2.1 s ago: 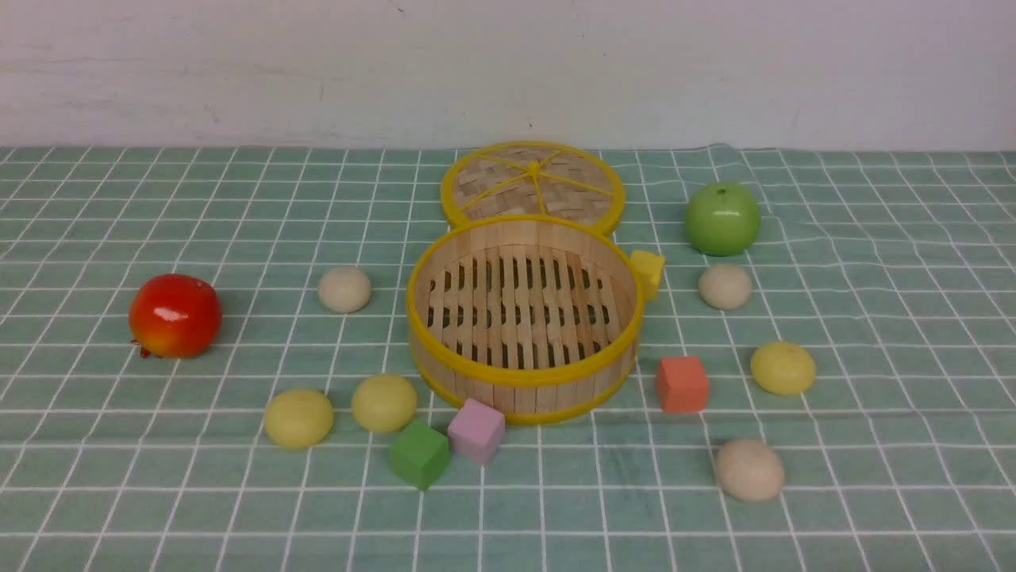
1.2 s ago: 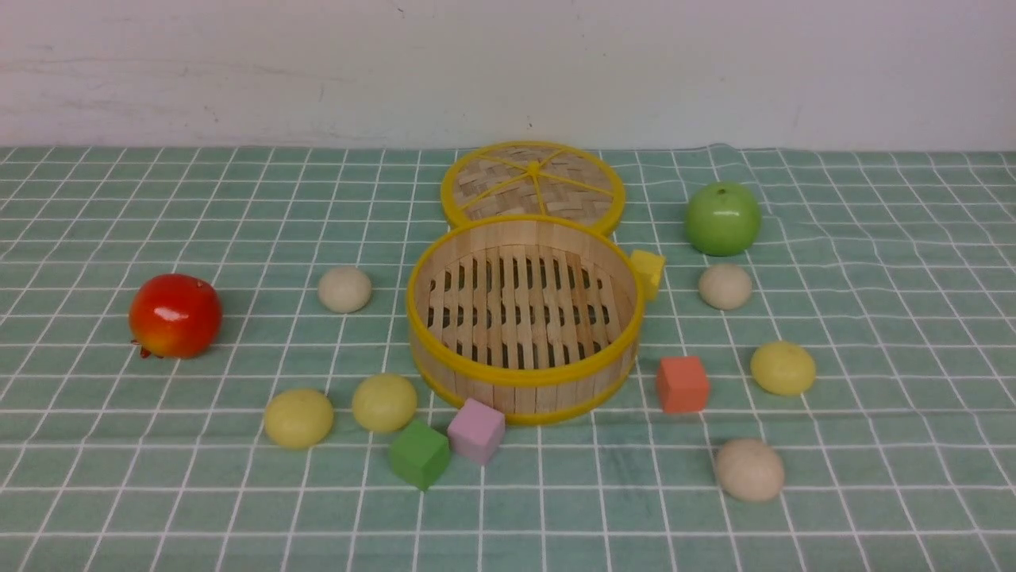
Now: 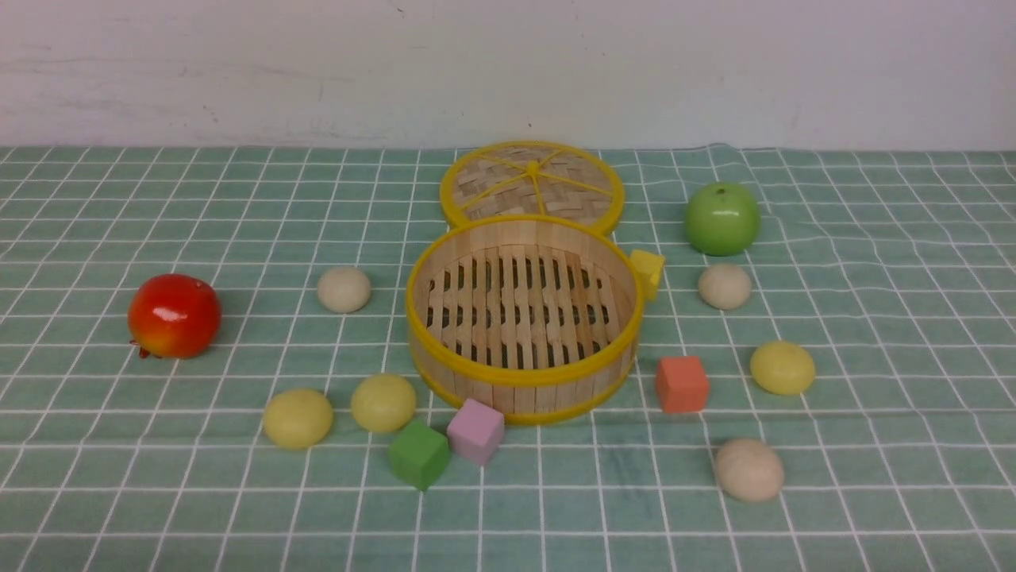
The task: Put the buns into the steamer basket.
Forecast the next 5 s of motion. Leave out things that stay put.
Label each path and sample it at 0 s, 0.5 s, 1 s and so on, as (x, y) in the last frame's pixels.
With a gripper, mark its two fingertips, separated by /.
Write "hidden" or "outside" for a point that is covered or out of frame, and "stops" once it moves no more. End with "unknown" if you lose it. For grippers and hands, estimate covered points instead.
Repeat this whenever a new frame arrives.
robot's left gripper: outside outside outside (95, 403)/(131, 381) (287, 381)/(320, 377) (278, 380)/(310, 381) (288, 389)/(319, 390) (293, 398)/(309, 399) (297, 391)/(297, 391) (293, 378)/(293, 378) (280, 395)/(314, 397)

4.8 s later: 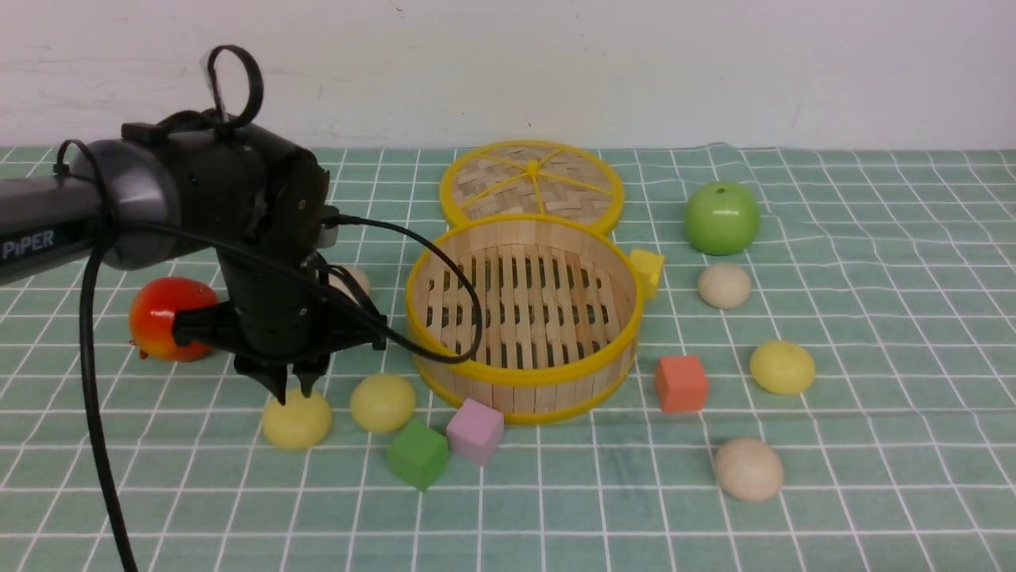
yellow bun: (297, 419) (297, 418) (294, 421) (291, 412) (315, 362) (437, 306) (469, 322) (475, 329) stops
robot's left gripper: (283, 384)/(305, 384) (283, 394)/(310, 396) (294, 404)/(301, 405) (291, 398)/(291, 398) (298, 353)/(298, 353) (446, 255)/(446, 255) (468, 315)/(471, 315) (439, 273)/(476, 276) (321, 281)/(358, 285) (332, 399)/(366, 401) (376, 357)/(407, 360)

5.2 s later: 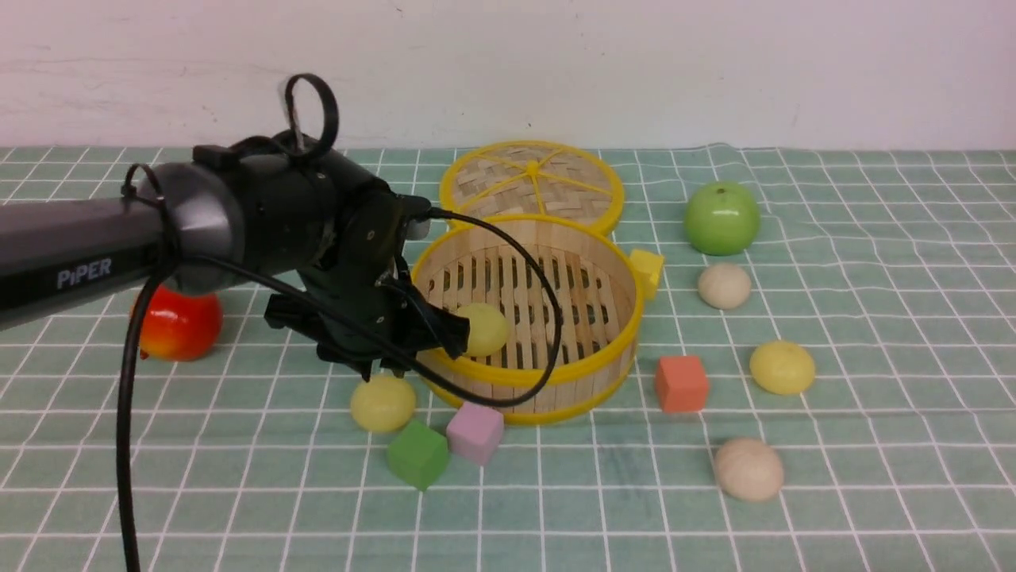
yellow bun: (384, 402) (384, 405) (387, 381) (421, 341) (543, 318) (545, 345) stops
robot's left gripper: (370, 361)/(401, 365) (372, 387)/(402, 392) (388, 387)/(391, 387) (410, 295)/(410, 295) (542, 302)/(542, 302) (538, 331)/(546, 331) (474, 260)/(523, 265) (316, 217)/(351, 216) (328, 248)/(357, 248) (339, 228)/(368, 227) (346, 232)/(374, 230)

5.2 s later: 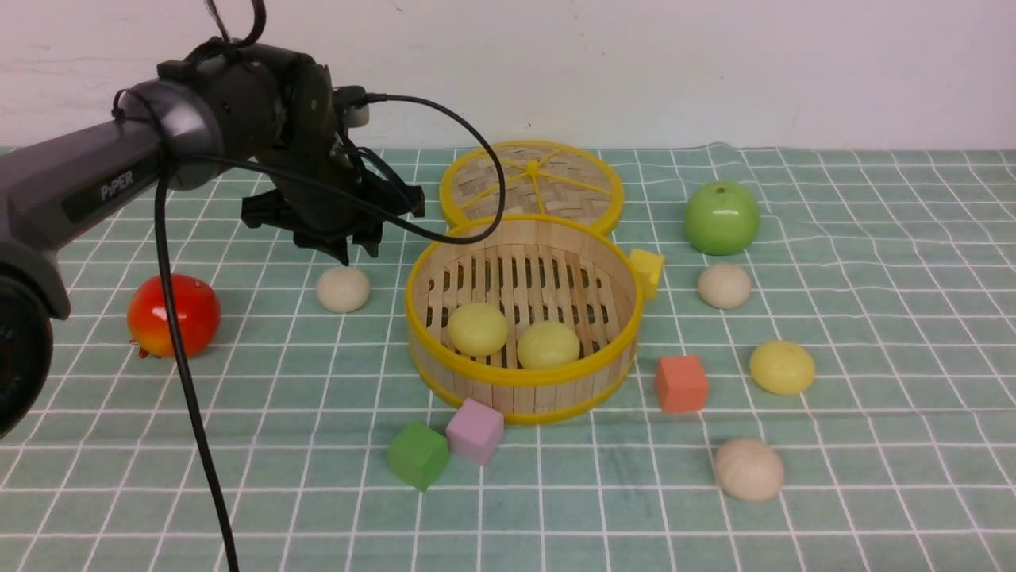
white bun: (345, 289) (345, 289) (345, 289) (345, 291) (363, 277) (408, 238) (477, 259) (484, 279) stops
robot's left gripper: (347, 248)/(375, 246) (338, 242)/(366, 243) (324, 253)/(351, 255) (331, 275)/(357, 276) (345, 276)/(346, 276) (350, 199)/(350, 199) (494, 233)/(494, 233) (481, 259)/(487, 259) (424, 224)/(487, 224) (204, 58)/(272, 56) outside

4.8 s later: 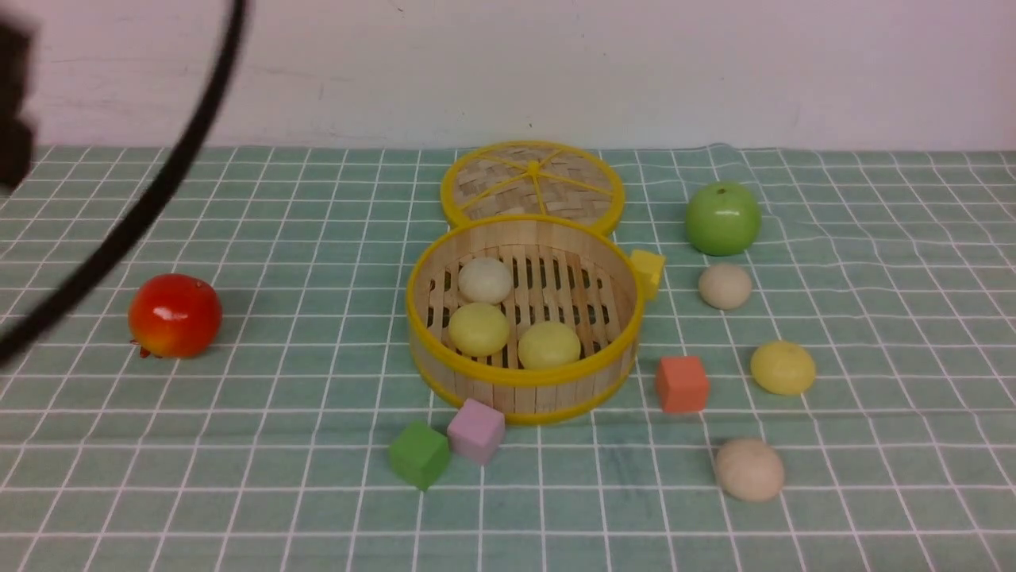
robot's left gripper: (1, 151)/(1, 151) outside outside outside outside outside outside outside stops

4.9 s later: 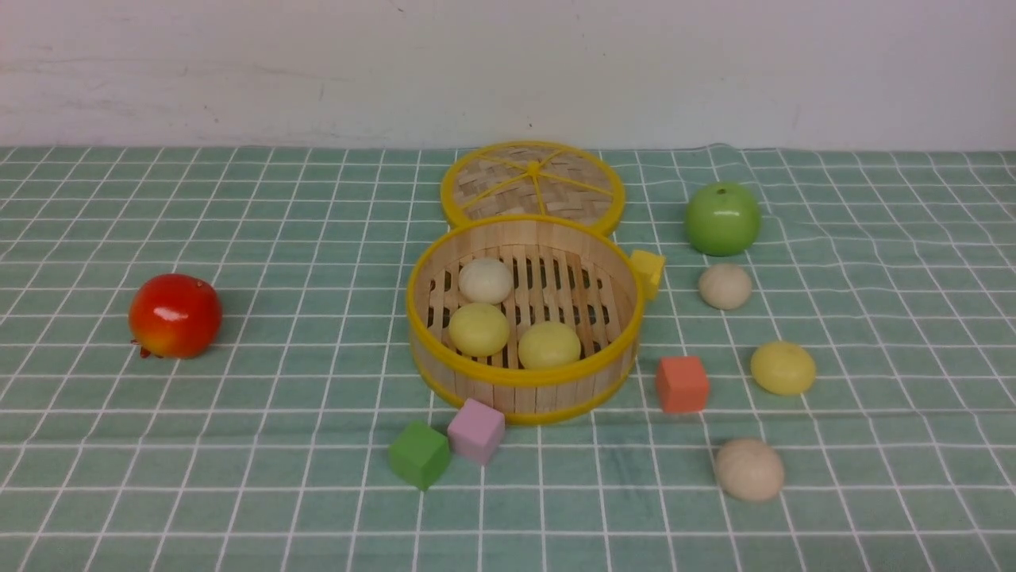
white bun: (749, 470) (749, 470) (749, 470) (749, 470) (749, 470) (749, 470) (733, 441) (644, 280) (581, 245) (535, 292) (535, 289)
robot's right gripper: outside outside outside (921, 471)/(958, 479) (763, 420)/(791, 418) (736, 436)/(765, 431) (734, 458)/(754, 455) (687, 285)/(689, 285) (550, 255)/(551, 255) (523, 281)/(537, 280) (621, 186)/(666, 190)

